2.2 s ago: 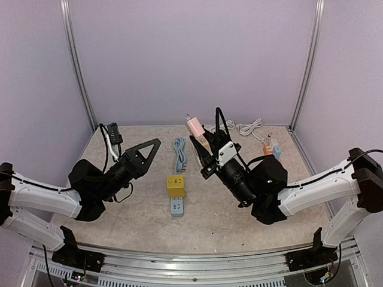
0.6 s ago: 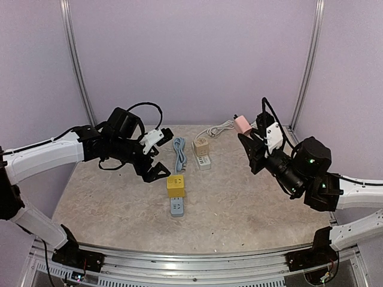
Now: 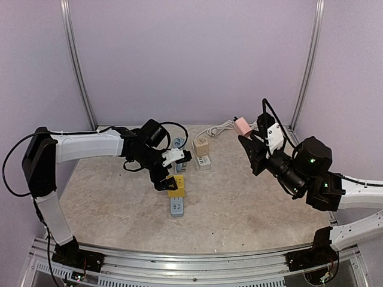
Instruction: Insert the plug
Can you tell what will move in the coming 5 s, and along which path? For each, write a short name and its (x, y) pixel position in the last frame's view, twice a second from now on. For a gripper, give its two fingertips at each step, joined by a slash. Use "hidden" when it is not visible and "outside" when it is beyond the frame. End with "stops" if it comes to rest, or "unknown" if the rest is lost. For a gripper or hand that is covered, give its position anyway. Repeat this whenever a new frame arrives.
pink plug: (242, 126) (240, 128) (238, 128) (218, 152) (217, 182) (217, 192) (217, 182) (204, 185) (205, 191) (206, 196) (205, 196)
light blue power strip: (177, 199) (177, 198) (180, 197) (188, 195) stops
yellow cube adapter: (175, 186) (176, 186) (179, 184) (184, 184) stops
bundled light blue cable: (180, 154) (180, 154) (180, 154) hidden hidden (172, 158) stops
robot's left gripper: (171, 168)/(176, 189) (172, 177)/(176, 192) (174, 180)/(179, 191) (178, 180)/(188, 189) (179, 183)/(193, 189) (177, 188)/(196, 195) (174, 172)/(198, 178) (151, 163)/(175, 163) (145, 166)/(169, 165) stops
robot's right gripper: (240, 136)/(247, 131) (238, 139)/(244, 134) (237, 135)/(244, 130) (221, 162)/(226, 156) (222, 189)/(225, 183) (223, 196)/(225, 189) (224, 186)/(226, 180) (209, 188)/(211, 183) (211, 194)/(213, 189) (209, 198)/(211, 194) (208, 198)/(210, 193)

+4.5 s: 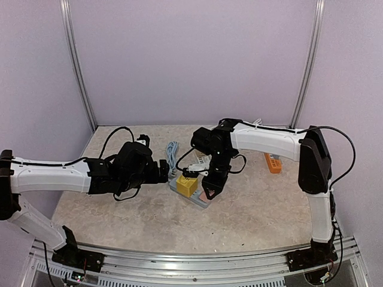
robot's right gripper: (209, 198)/(212, 194) (208, 198)/(210, 193) (208, 198)/(210, 193) (207, 197)/(210, 193) (204, 196)/(207, 191) (203, 195)/(206, 190) (203, 195)/(206, 191) (202, 197)/(206, 192) (200, 198)/(204, 194) (201, 199)/(204, 194) (194, 194)/(208, 177)

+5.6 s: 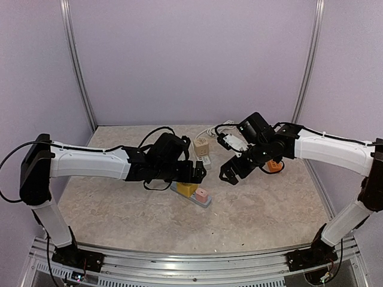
pink plug: (202, 195) (202, 195) (202, 195) (189, 193) (176, 191) (164, 189) (157, 189) (151, 189) stops
light blue power strip: (190, 194) (190, 194) (190, 194) (181, 191) (172, 189) (162, 186) (156, 186) (151, 186) stops
yellow cube adapter: (187, 185) (187, 185) (187, 185) (177, 181) (168, 178) (159, 175) (155, 174) (151, 173) (151, 172) hidden hidden
bundled light blue cable: (172, 158) (172, 158) (172, 158) (171, 155) (170, 151) (170, 149) stops
robot's left gripper: (182, 172)/(205, 173) (179, 177)/(204, 184) (169, 178)/(193, 187) (163, 182)/(186, 190) (146, 180)/(169, 187) (123, 175)/(145, 181) (127, 168)/(151, 172) (130, 192)/(156, 193) (137, 194)/(159, 195) (145, 193)/(159, 193) (146, 193)/(157, 192)
robot's right gripper: (221, 177)/(238, 163) (220, 180)/(237, 166) (217, 186)/(234, 172) (215, 199)/(232, 187) (211, 198)/(228, 186) (210, 195)/(227, 183) (211, 193)/(228, 181) (211, 192)/(229, 179) (216, 185)/(234, 172) stops

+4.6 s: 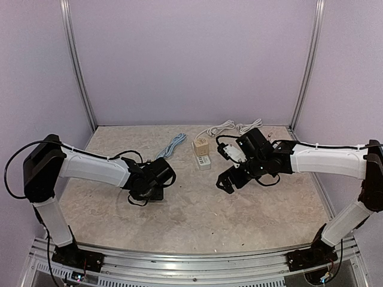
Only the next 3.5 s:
pink plug: (150, 188) (150, 188) (149, 179) (149, 164) (138, 156) stops
light blue power strip: (151, 185) (151, 185) (150, 176) (150, 164) (141, 156) stops
yellow cube adapter: hidden hidden hidden (152, 149) (140, 144) stops
bundled light blue cable: (171, 148) (171, 148) (173, 144) (176, 138) (167, 134) stops
robot's left gripper: (146, 193)/(158, 193) (146, 192)/(157, 192) (146, 184)/(156, 184) (144, 170)/(154, 169) (135, 158)/(148, 157) (126, 158)/(148, 155) (109, 152)/(132, 148) (96, 157)/(119, 154)
robot's right gripper: (217, 185)/(235, 172) (218, 185)/(236, 172) (219, 184)/(237, 171) (220, 182)/(239, 169) (231, 171)/(252, 160) (245, 158)/(268, 148) (268, 144)/(293, 137) (310, 129)/(333, 132)

